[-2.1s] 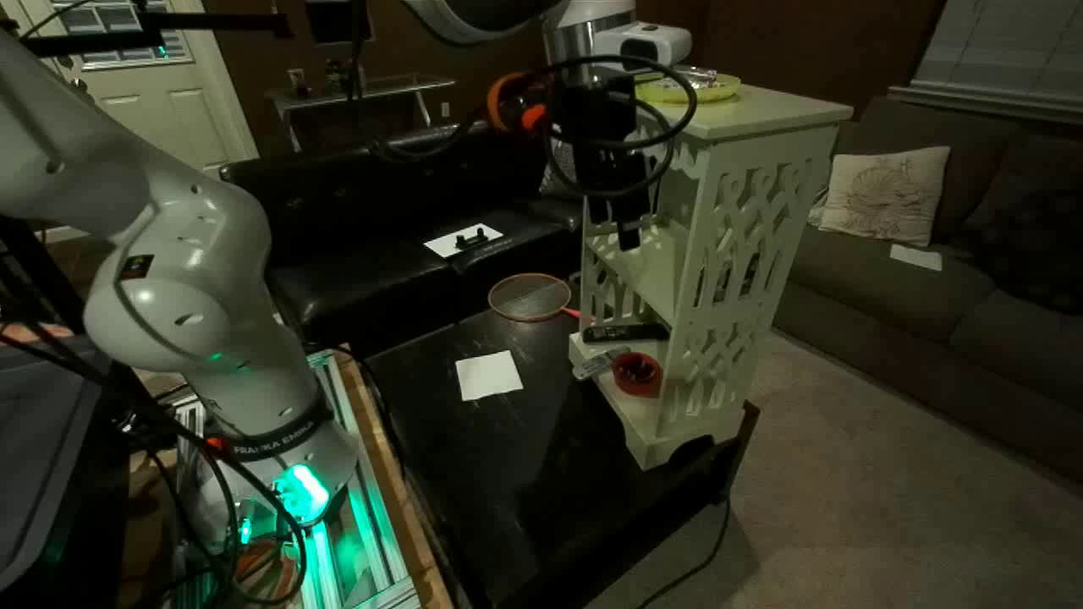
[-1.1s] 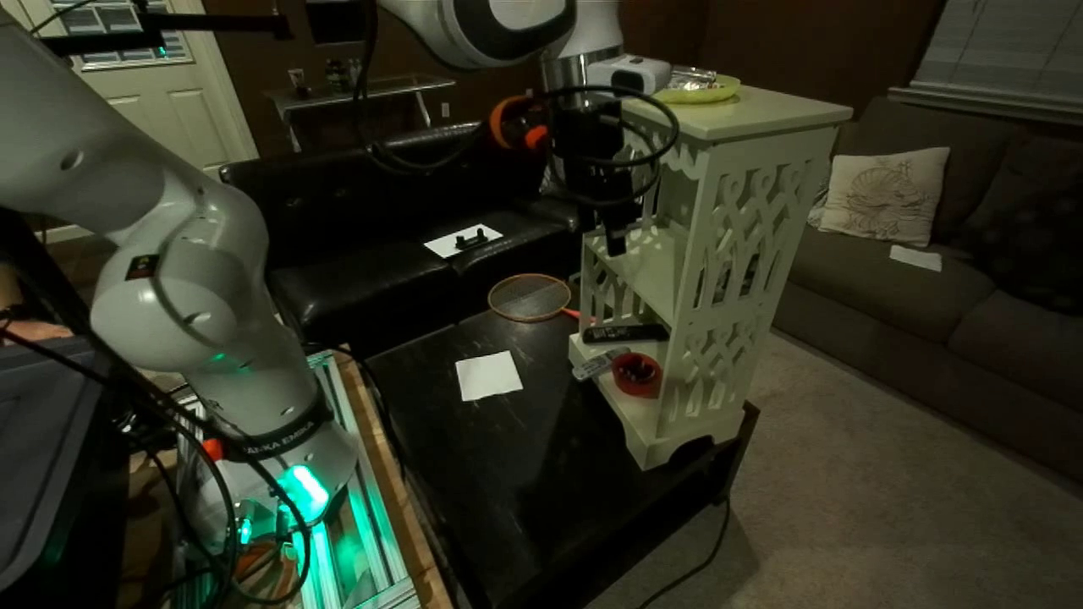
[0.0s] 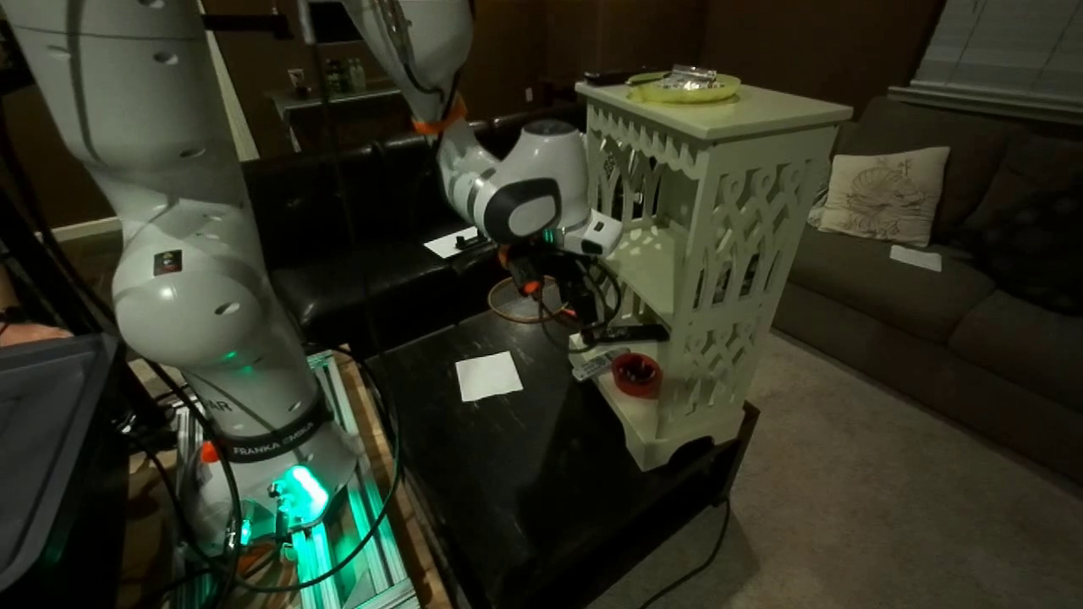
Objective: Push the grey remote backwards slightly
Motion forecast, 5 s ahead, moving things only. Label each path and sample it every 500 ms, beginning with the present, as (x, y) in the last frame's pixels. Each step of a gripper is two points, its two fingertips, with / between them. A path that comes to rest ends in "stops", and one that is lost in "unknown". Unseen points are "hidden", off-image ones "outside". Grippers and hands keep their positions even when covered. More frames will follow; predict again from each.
gripper: (586, 329)/(569, 300) (592, 334)/(567, 311) (579, 328)/(556, 307) (558, 333)/(540, 312) (573, 344)/(556, 325) (578, 344)/(559, 326) (577, 352)/(559, 333) (576, 371)/(560, 351) (572, 382)/(562, 369) (567, 380)/(566, 378) (577, 378)/(577, 378)

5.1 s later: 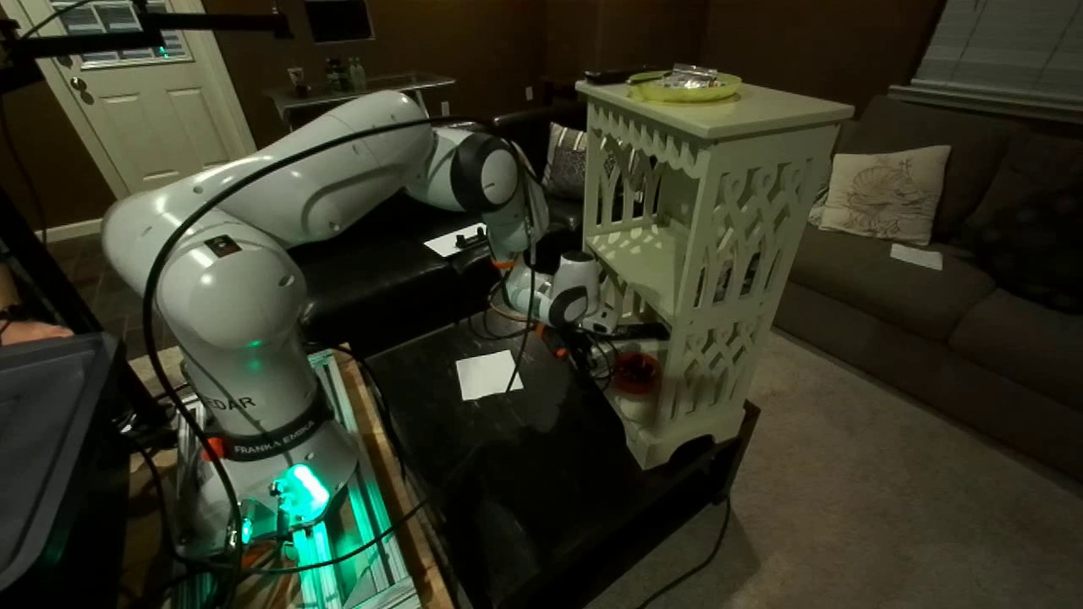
grey remote: (601, 362) (601, 362) (601, 362) (601, 362) (601, 362) (602, 362) (602, 362) (608, 359) (614, 357) (620, 353) (625, 352)
gripper: (583, 376)/(583, 376) (591, 371)/(591, 371) (589, 369)/(589, 369) (589, 367)/(589, 366) (590, 360)/(590, 360) (587, 365)/(587, 365) (592, 365)/(591, 365) (592, 365)/(591, 365) (592, 365)/(592, 365) (595, 365)/(595, 365) (601, 361)/(600, 361)

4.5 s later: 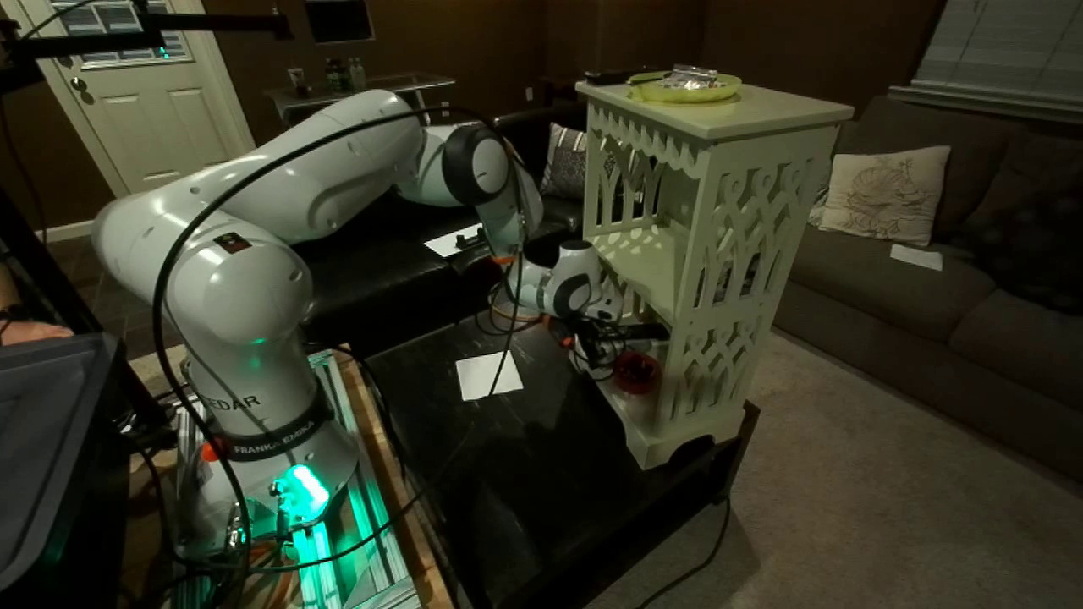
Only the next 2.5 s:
gripper: (594, 365)/(594, 365) (600, 362)/(600, 362) (604, 360)/(604, 360) (586, 364)/(586, 364) (556, 370)/(554, 368) (538, 367)/(530, 351)

